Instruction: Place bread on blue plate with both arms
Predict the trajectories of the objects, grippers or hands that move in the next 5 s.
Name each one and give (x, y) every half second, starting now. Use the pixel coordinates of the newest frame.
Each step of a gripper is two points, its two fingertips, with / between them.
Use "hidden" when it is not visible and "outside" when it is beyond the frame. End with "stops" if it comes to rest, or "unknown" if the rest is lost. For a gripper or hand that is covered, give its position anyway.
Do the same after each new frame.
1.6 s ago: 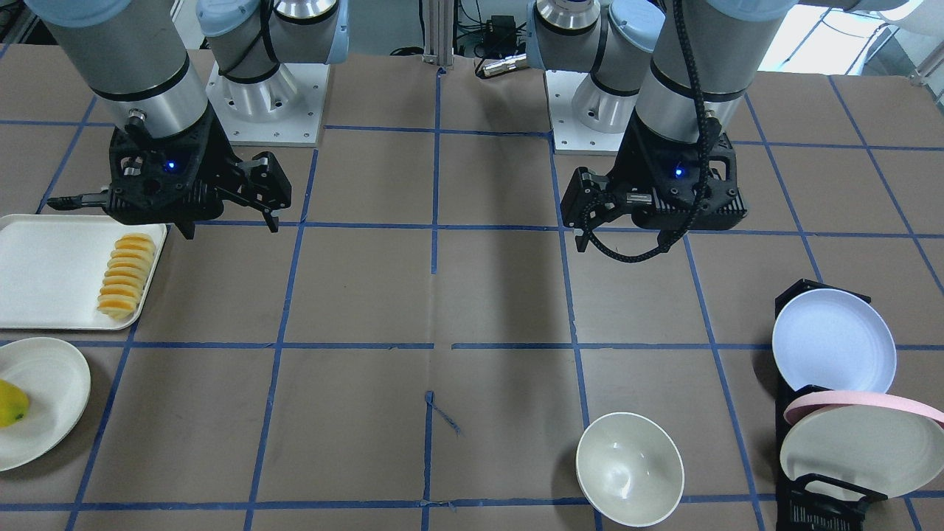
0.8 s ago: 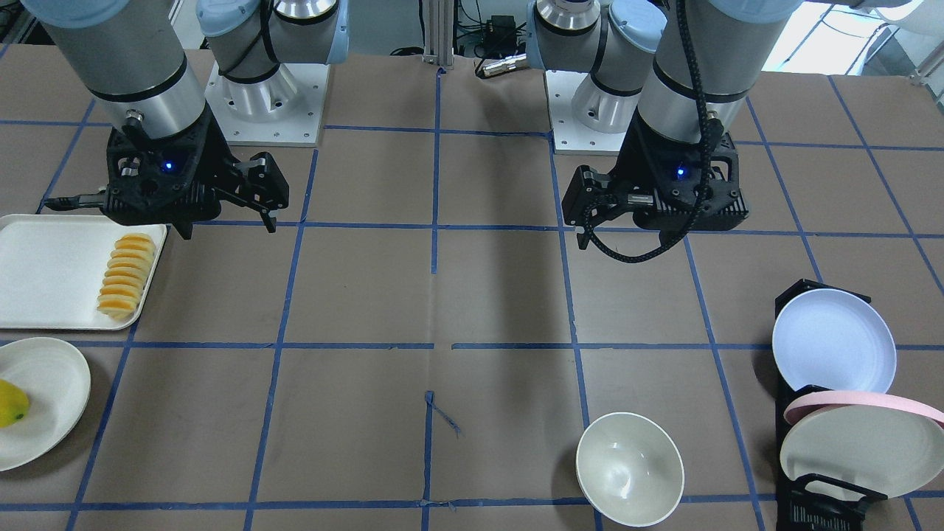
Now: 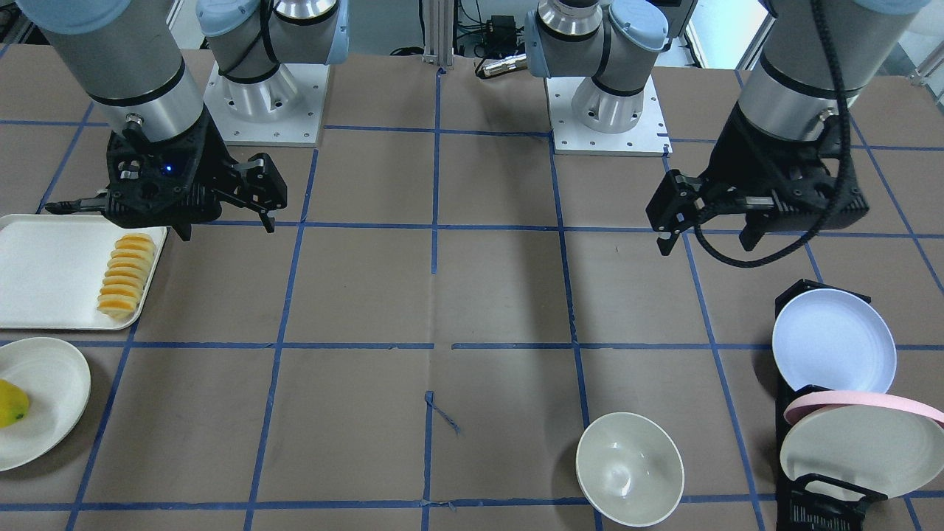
blue plate: (833, 342) (833, 342) (833, 342) (833, 342) (833, 342) (833, 342) (833, 342) (839, 340) (840, 334) (823, 318) (758, 297)
robot's left gripper: (740, 246)/(665, 250) (858, 244)/(794, 262) (928, 249)/(888, 279) (921, 271)/(891, 303) (915, 296)/(889, 325) (895, 304)/(873, 329) (882, 312)/(872, 323) (880, 317)/(879, 318) (883, 313)/(883, 313) (873, 289)/(873, 289) (809, 271)/(809, 271)
robot's right gripper: (270, 228)/(194, 235) (271, 228)/(195, 236) (227, 235)/(151, 242) (162, 234)/(88, 243) (143, 234)/(73, 244) (137, 244)/(68, 254) (145, 244)/(81, 252) (158, 248)/(97, 254) (148, 260)/(89, 266) stops

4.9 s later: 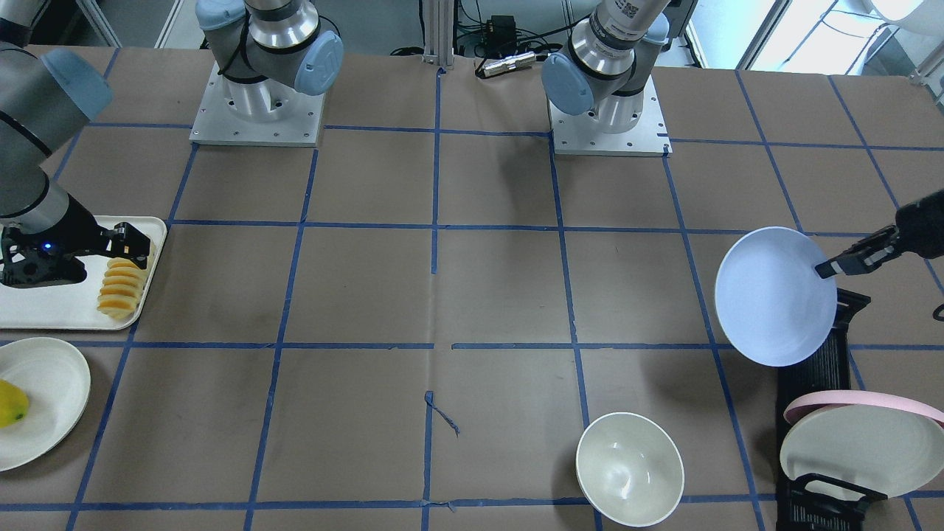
blue plate: (776, 296) (638, 300) (507, 306) (442, 333) (436, 339) (432, 345) stops
striped yellow bread: (125, 276) (125, 276) (125, 276) (125, 276) (125, 276) (125, 276) (118, 279) (134, 290) (275, 307) (369, 331) (428, 347)
robot's left gripper: (819, 273)/(819, 273) (711, 275)/(711, 275) (572, 305)/(572, 305) (506, 330)/(506, 330) (491, 335)/(491, 335) (493, 344)/(490, 344) (530, 351)/(488, 345) (581, 313)/(517, 309) (630, 232)/(560, 230) (637, 203)/(566, 201) (639, 197)/(568, 194)
robot's right gripper: (144, 265)/(85, 271) (139, 267)/(81, 273) (137, 268)/(81, 274) (135, 267)/(79, 273) (140, 268)/(86, 273) (146, 274)/(95, 278) (129, 277)/(110, 279) (128, 286)/(118, 288) (277, 301)/(270, 303) (397, 335)/(391, 336) (432, 342)/(426, 342)

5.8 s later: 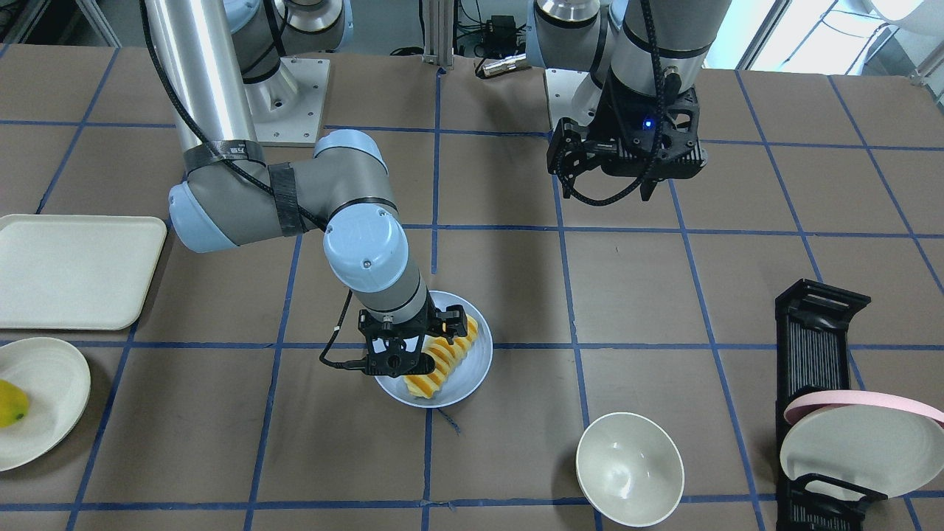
robot's right gripper: (446, 338)/(400, 339) (382, 335)/(320, 335) (298, 281)/(227, 284) (263, 249)/(188, 251) (261, 245)/(185, 247) (261, 245)/(185, 247) (261, 245)/(185, 247) (263, 246)/(187, 248) (269, 251)/(195, 253) stops

